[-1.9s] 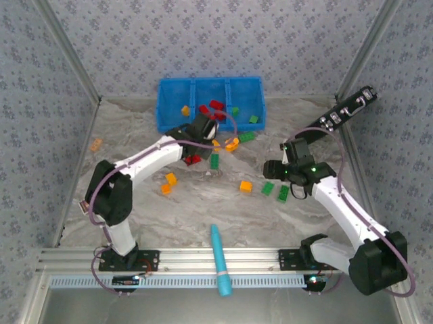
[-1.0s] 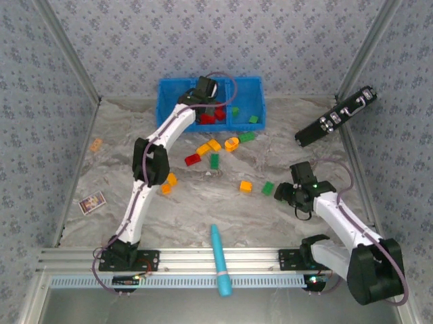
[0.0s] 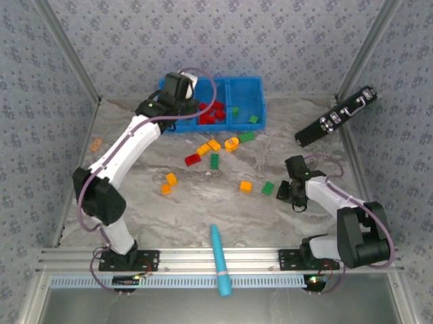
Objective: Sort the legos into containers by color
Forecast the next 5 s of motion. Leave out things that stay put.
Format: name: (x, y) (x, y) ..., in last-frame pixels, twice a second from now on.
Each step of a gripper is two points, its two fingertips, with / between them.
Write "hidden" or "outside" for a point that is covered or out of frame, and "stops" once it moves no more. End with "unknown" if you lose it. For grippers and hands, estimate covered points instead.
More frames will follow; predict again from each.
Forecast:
long green lego brick: hidden hidden hidden (243, 91) (240, 111) (241, 117) stops
robot's left gripper: (174, 97)/(191, 104) (159, 136)/(175, 145) (148, 153)/(166, 161) (152, 157)/(170, 164) (165, 155)/(181, 163) (185, 148)/(196, 159) (190, 151)/(199, 161) (192, 158)/(196, 162) (193, 156)/(199, 160) (204, 107)/(211, 110) (203, 109)/(211, 112)
robot's right gripper: (281, 197)/(291, 200) (282, 163)/(288, 165) (260, 97)/(267, 97) (241, 97)/(246, 97) (237, 103)/(246, 103) (239, 104)/(251, 103) (255, 122)/(269, 121) (260, 124)/(275, 124) (263, 148)/(279, 148) (264, 181)/(279, 184) (262, 185)/(277, 189)

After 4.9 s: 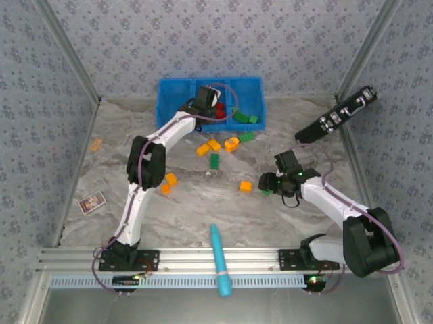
short green lego brick: (268, 188) hidden hidden hidden hidden hidden hidden (246, 108) stops
robot's left gripper: (204, 110)/(210, 113) (200, 106)/(211, 111) (167, 93)/(184, 100) (138, 134)/(158, 141) (143, 147)/(164, 153) (165, 152)/(185, 157) (192, 151)/(210, 157) (200, 160)/(217, 163) (206, 162)/(221, 164) (211, 161)/(218, 162) (206, 167)/(213, 168)
robot's right gripper: (263, 185)/(277, 189) (260, 188)/(275, 192) (266, 190)/(274, 192) (263, 167)/(270, 167) (255, 99)/(262, 98) (242, 94)/(248, 93) (240, 106)/(250, 104) (242, 94)/(255, 91) (273, 107)/(288, 107) (274, 151)/(291, 153) (272, 160)/(289, 162)

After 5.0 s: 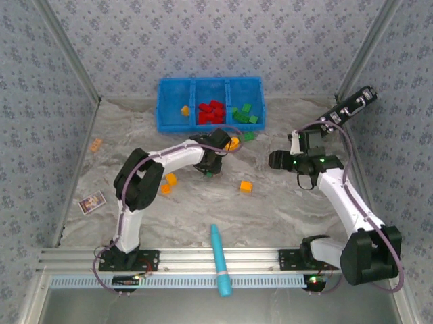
long green lego brick: (210, 169) hidden hidden (250, 111) (250, 111) (250, 111) hidden hidden hidden hidden (250, 109)
robot's left gripper: (206, 167)/(213, 169) (226, 114)/(233, 116) (236, 110)/(243, 112) (233, 102)/(244, 105) (226, 103)/(239, 107) (167, 102)/(183, 105) (128, 120)/(148, 123) (122, 122)/(143, 124) (124, 122)/(145, 125) stops
robot's right gripper: (272, 160)/(289, 162) (268, 177)/(284, 181) (267, 185)/(282, 190) (267, 185)/(282, 190) (263, 169)/(279, 173) (245, 139)/(260, 142) (239, 135)/(255, 140) (240, 134)/(255, 140) (245, 136)/(257, 141) (249, 137)/(262, 142) (255, 138)/(263, 141)

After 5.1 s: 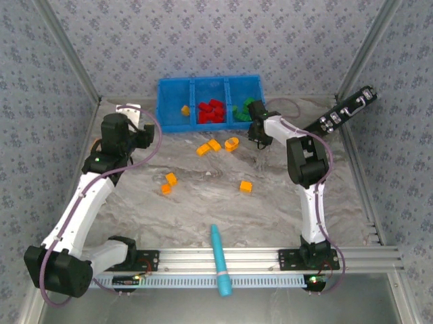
robot's left gripper: (127, 123)/(148, 125) (130, 124)/(150, 127) (131, 124)/(151, 127) (133, 124)/(153, 128) (156, 133)/(175, 138) (190, 140)/(208, 150) (215, 138)/(229, 150) (224, 133)/(237, 144) (227, 135)/(240, 145) (226, 142)/(238, 149) (228, 143)/(236, 148)
robot's right gripper: (256, 138)/(263, 141) (258, 140)/(263, 141) (257, 122)/(262, 122) (242, 100)/(247, 100) (243, 100)/(251, 100) (244, 104)/(257, 104) (256, 115)/(276, 115) (263, 156)/(287, 157) (264, 170)/(286, 172) stops

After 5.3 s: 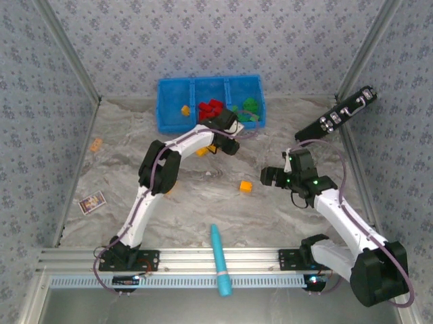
rounded yellow lego piece: hidden hidden (203, 110) (183, 105) hidden (181, 117) (181, 117) (181, 117) hidden hidden hidden
square yellow lego brick: (246, 186) (246, 186) (246, 186) (246, 186) (246, 186) (246, 186) (248, 187) (246, 182) (218, 156) (190, 131) (168, 114)
robot's left gripper: (226, 145)/(234, 150) (217, 131)/(225, 137) (189, 111)/(198, 115) (175, 108)/(184, 110) (175, 108)/(184, 109) (173, 110)/(186, 112) (153, 92)/(170, 97) (125, 132)/(146, 136) (120, 152)/(145, 159) (119, 151)/(146, 158) (123, 151)/(149, 158)
robot's right gripper: (264, 175)/(286, 177) (262, 180)/(283, 183) (255, 185)/(276, 188) (248, 190)/(269, 193) (241, 185)/(262, 188) (238, 184)/(259, 186) (241, 186)/(257, 187) (245, 185)/(254, 185) (227, 121)/(236, 119) (191, 98)/(200, 95) (165, 117)/(173, 113)

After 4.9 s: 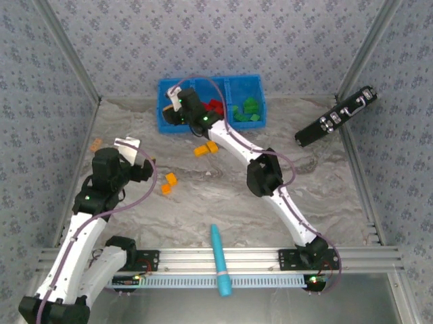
square yellow lego brick: (168, 110) hidden hidden (175, 122) (175, 122) (175, 122) (175, 122) (175, 122) hidden (174, 122) (173, 122)
square yellow lego brick: (171, 179) (171, 179) (171, 179) (171, 179) hidden (173, 179) (177, 181) (179, 180) hidden hidden (183, 121)
robot's left gripper: (124, 151)/(150, 158) (125, 157)/(150, 160) (136, 172)/(156, 167) (153, 185)/(170, 179) (161, 179)/(177, 174) (167, 177)/(181, 173) (173, 178)/(182, 176) (176, 176)/(183, 175) (174, 117)/(181, 116) (174, 106)/(181, 104) (169, 105)/(181, 102)
robot's right gripper: (167, 112)/(174, 107) (167, 115)/(179, 109) (167, 112)/(179, 105) (192, 115)/(206, 106) (217, 141)/(232, 131) (221, 147)/(236, 138) (222, 146)/(237, 138) (227, 148)/(242, 140) (235, 158)/(251, 152) (242, 177)/(259, 173) (234, 166)/(250, 162)

